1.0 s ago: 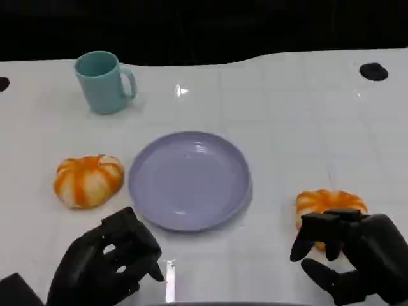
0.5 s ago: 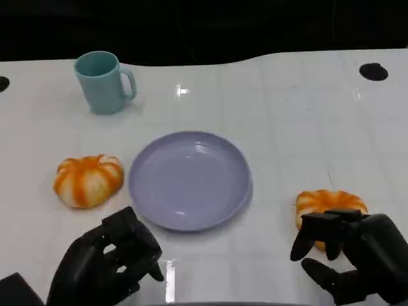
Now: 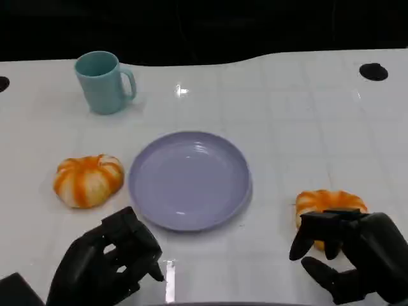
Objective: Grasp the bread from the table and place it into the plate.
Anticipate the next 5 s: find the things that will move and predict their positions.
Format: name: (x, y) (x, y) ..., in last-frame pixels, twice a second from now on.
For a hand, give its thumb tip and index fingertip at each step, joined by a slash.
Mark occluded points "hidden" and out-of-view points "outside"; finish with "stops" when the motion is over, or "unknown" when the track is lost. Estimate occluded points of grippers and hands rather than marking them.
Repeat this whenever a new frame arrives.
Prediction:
orange striped bread roll: (331, 219) (331, 219) (331, 219) (331, 219) (330, 218) (326, 214) (320, 199) (290, 171) (226, 158) (199, 157) (185, 164)
left robot hand: (154, 258)/(161, 279) (154, 258)/(161, 279) (154, 258)/(161, 279) (154, 257)/(162, 278) (155, 257)/(163, 278) (155, 257)/(163, 278) (156, 258)/(163, 279) (157, 260)/(164, 281) (160, 262)/(168, 283) (164, 262)/(171, 284) (166, 261)/(173, 282)
right robot hand: (303, 260)/(293, 258) (316, 248)/(289, 224) (338, 260)/(307, 191) (338, 267)/(308, 192) (339, 257)/(314, 193) (332, 244)/(312, 197) (326, 226)/(308, 189) (297, 201)/(280, 165) (236, 186)/(214, 149) (217, 181)/(186, 144) (204, 179)/(174, 134)

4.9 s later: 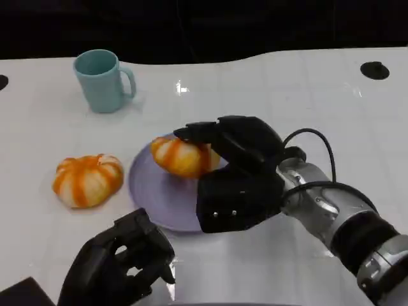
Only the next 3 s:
orange striped bread roll: (187, 157) (177, 194) stops
left robot hand: (166, 261)/(173, 282) (166, 261)/(173, 282) (165, 260)/(172, 281) (166, 259)/(173, 281) (166, 258)/(173, 281) (159, 257)/(167, 279) (156, 258)/(164, 281)
right robot hand: (205, 177)/(175, 133) (198, 189)/(173, 138) (224, 206)/(198, 151) (253, 221)/(230, 182) (295, 240)/(280, 238) (307, 260)/(296, 261) (308, 263)/(296, 262)

